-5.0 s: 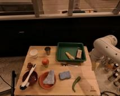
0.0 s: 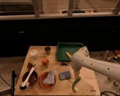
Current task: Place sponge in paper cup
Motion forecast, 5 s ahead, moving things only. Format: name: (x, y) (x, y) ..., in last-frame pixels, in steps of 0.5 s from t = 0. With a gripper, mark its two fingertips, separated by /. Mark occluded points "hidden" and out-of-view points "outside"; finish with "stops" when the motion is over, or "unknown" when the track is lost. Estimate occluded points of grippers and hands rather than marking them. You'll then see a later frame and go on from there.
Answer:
blue sponge: (65, 75) (65, 75) (65, 75) (65, 75) (65, 75) (65, 75) (64, 75) (64, 75) (63, 73) (63, 71) (62, 70)
robot's right gripper: (77, 78)/(71, 65) (75, 79)/(69, 67) (74, 80)/(69, 68) (74, 81)/(69, 69) (73, 81)/(68, 69) (73, 81)/(67, 70) (70, 81)/(64, 70) (68, 78)/(64, 72) (67, 74)/(66, 73) (67, 72)/(66, 71) (64, 69)/(64, 68)

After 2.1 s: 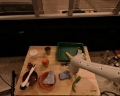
blue sponge: (65, 75) (64, 75) (64, 75) (64, 74) (63, 73) (62, 71) (62, 70) (60, 68) (58, 67) (56, 65) (54, 64)
robot's right gripper: (73, 81)/(68, 69) (72, 81)/(66, 70) (70, 81)/(64, 70) (67, 78)/(65, 72) (67, 74)/(66, 73) (66, 71)/(66, 71) (64, 68)/(63, 68) (61, 65)/(61, 64) (60, 63)/(60, 63) (59, 61)/(58, 61) (57, 60)/(56, 59)

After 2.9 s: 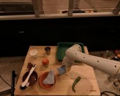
blue sponge: (62, 70) (60, 68) (58, 67) (56, 66) (54, 64) (52, 63) (50, 62) (49, 60) (47, 59) (45, 57) (43, 56)
robot's right gripper: (64, 69)/(64, 68) (61, 66)/(60, 65) (61, 64)/(60, 63) (59, 62)/(59, 61) (58, 60)/(57, 60) (55, 58)/(54, 58) (52, 57)/(51, 56) (49, 55)/(48, 55) (46, 55)/(45, 54) (44, 55)/(44, 54) (43, 55)/(42, 55)

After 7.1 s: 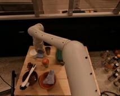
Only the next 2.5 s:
blue sponge: (40, 54) (38, 53) (36, 52) (35, 52) (33, 51) (32, 51)
robot's right gripper: (40, 53)/(39, 53) (39, 53)/(38, 53) (37, 52)/(36, 52) (35, 50)/(34, 50) (34, 51)/(33, 50) (34, 51)/(31, 50)

